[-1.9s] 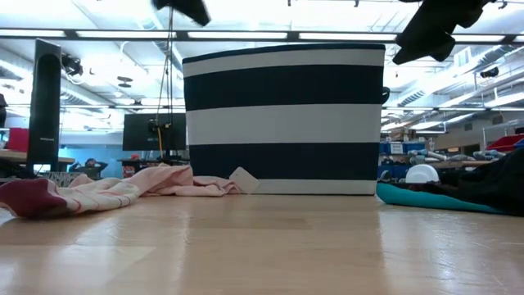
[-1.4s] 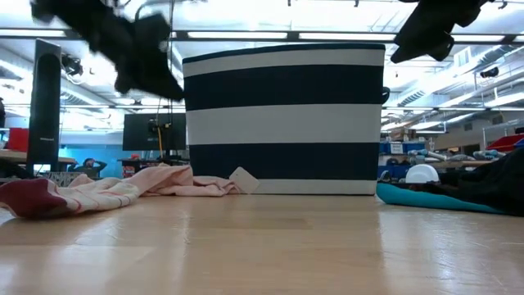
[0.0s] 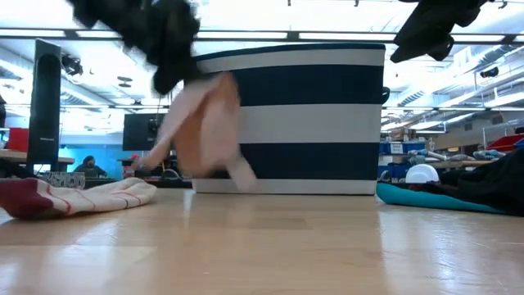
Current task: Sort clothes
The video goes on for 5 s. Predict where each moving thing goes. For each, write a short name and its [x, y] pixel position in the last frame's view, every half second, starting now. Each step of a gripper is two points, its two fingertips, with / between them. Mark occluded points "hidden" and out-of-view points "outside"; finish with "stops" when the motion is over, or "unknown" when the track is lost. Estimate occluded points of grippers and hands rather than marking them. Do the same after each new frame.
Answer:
pink cloth: [199, 131] [252, 7] [258, 42] [245, 46] [237, 44] [243, 51] [244, 52] [244, 52] [244, 52] [244, 52] hidden
cream and maroon striped sock: [72, 197] [72, 197] [72, 197] [72, 197] [72, 197] [72, 197] [73, 199] [149, 124] [192, 15] hidden hidden
robot's left gripper: [210, 92]/[210, 92] outside [263, 24]/[267, 21] [242, 8]/[246, 2] [208, 15]/[213, 11] [165, 78]/[170, 70] [123, 193]/[131, 189] [169, 110]/[169, 109] outside [249, 47]/[249, 47] [261, 142]/[268, 139]

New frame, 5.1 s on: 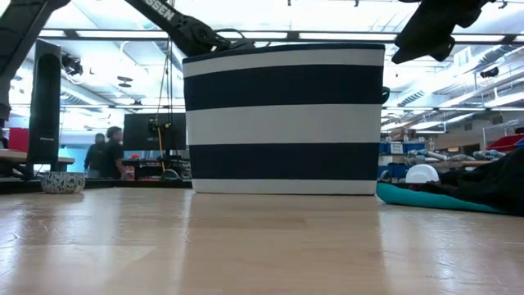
black cloth: [486, 183] [486, 183] [486, 183] [486, 183] [483, 172] [468, 108] [406, 92] [344, 76] hidden hidden hidden
robot's left gripper: [256, 151]/[264, 147] [267, 78]/[274, 69] [227, 6]/outside [173, 22]/[170, 11] [163, 59]/[160, 49] [163, 63]/[159, 55] [150, 62]/[144, 54] [138, 69]/[129, 60] [132, 67]/[122, 59] stops
robot's right gripper: [398, 46]/[394, 62] [399, 46]/[396, 62] [429, 52]/[429, 68] [476, 103]/[477, 112] [521, 196]/outside [473, 74]/[474, 74] outside [317, 18]/[317, 18] [300, 87]/[303, 90] [298, 143]/[308, 149] [316, 64]/[325, 74]

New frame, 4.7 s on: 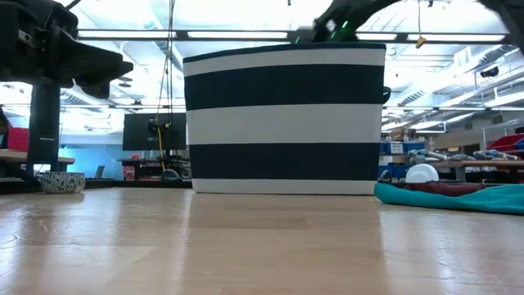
maroon cloth: [452, 190] [452, 190] [452, 190] [452, 190] [451, 190] [467, 148] hidden hidden hidden hidden hidden
robot's right gripper: [303, 121]/[313, 128] [336, 33]/[343, 46] [411, 24]/[419, 36] [454, 134]/[465, 143] [463, 198]/[475, 198] [471, 137]/[471, 137] [389, 15]/[389, 16] outside [294, 105]/[296, 106] [290, 128]/[297, 134] [330, 34]/[336, 43]

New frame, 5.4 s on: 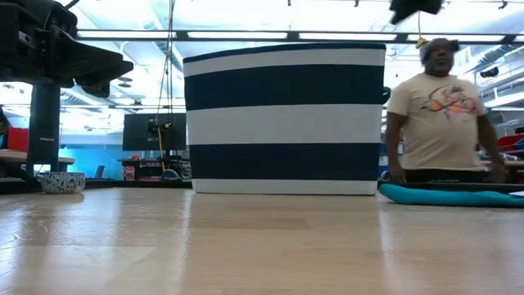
teal cloth: [453, 197] [453, 197] [450, 197] [402, 106] [357, 16] hidden hidden hidden hidden hidden hidden
robot's right gripper: [388, 11]/[390, 24] [467, 125]/[466, 130] [463, 203]/[462, 202] [437, 137]/[437, 137] outside [292, 90]/[292, 91] [280, 150]/[286, 153] [298, 51]/[304, 59] outside [373, 7]/[364, 25] [388, 75]/[379, 88]

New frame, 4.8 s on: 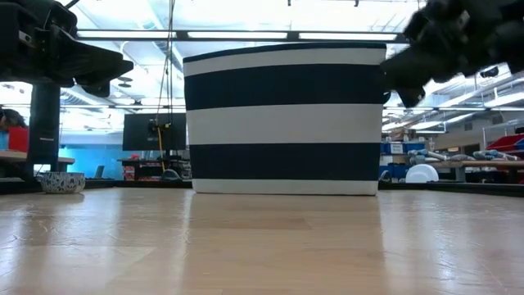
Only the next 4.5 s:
robot's right gripper: [379, 66]/[371, 79] [398, 60]/[388, 74] [411, 83]/[403, 95] [415, 101]/[407, 111] [414, 96]/[405, 106] stops

